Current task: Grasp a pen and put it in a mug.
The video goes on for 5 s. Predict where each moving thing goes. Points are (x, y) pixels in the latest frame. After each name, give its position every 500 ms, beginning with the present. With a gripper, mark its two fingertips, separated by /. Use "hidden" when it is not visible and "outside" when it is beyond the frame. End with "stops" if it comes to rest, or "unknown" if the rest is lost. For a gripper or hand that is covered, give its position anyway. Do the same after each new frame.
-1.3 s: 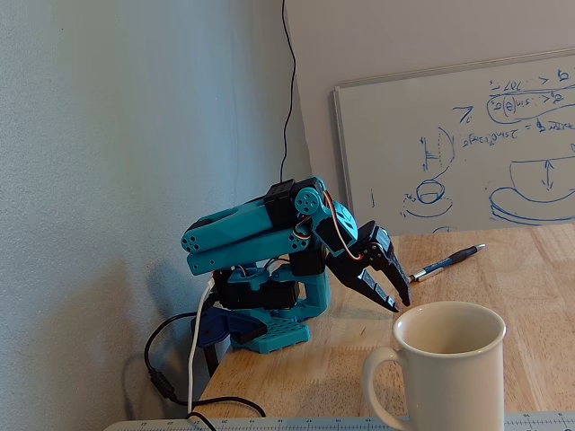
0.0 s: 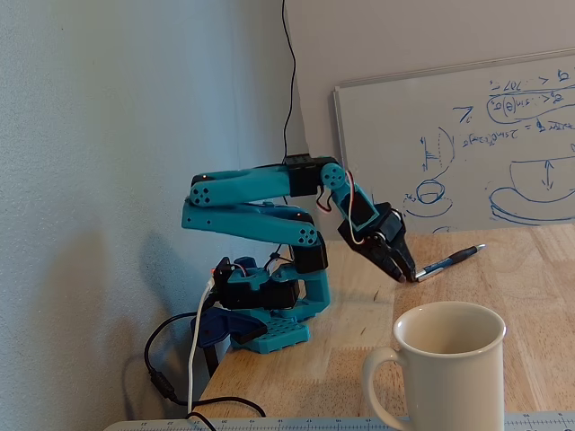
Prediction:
blue and silver pen: (446, 263) (446, 263) (445, 263) (444, 263) (443, 262) (457, 261) (471, 260) (483, 248) (455, 216) (405, 207) (410, 251)
black robot gripper: (403, 281)/(414, 280) (426, 272)/(429, 268) (440, 267)/(438, 261) (439, 268)/(438, 262) (438, 270)/(438, 263) (451, 269)/(457, 261) (464, 268)/(477, 260) (482, 253)/(490, 238) (450, 208)/(458, 200) (396, 195)/(411, 189) (403, 240)/(418, 234)

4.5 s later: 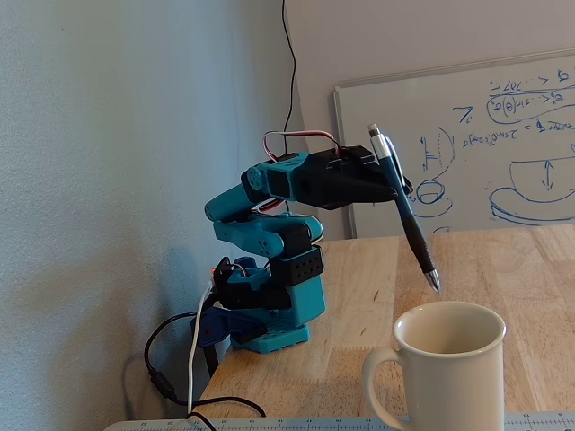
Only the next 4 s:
blue and silver pen: (405, 207) (410, 251) (421, 292) (439, 331) (447, 347) stops
black robot gripper: (396, 195)/(411, 189) (403, 240)/(418, 234) (418, 265)/(433, 253) (445, 259)/(460, 234) (463, 263)/(471, 244) (436, 281)/(444, 271) (405, 302)/(414, 295) (399, 311)/(406, 304) (399, 311)/(406, 304)

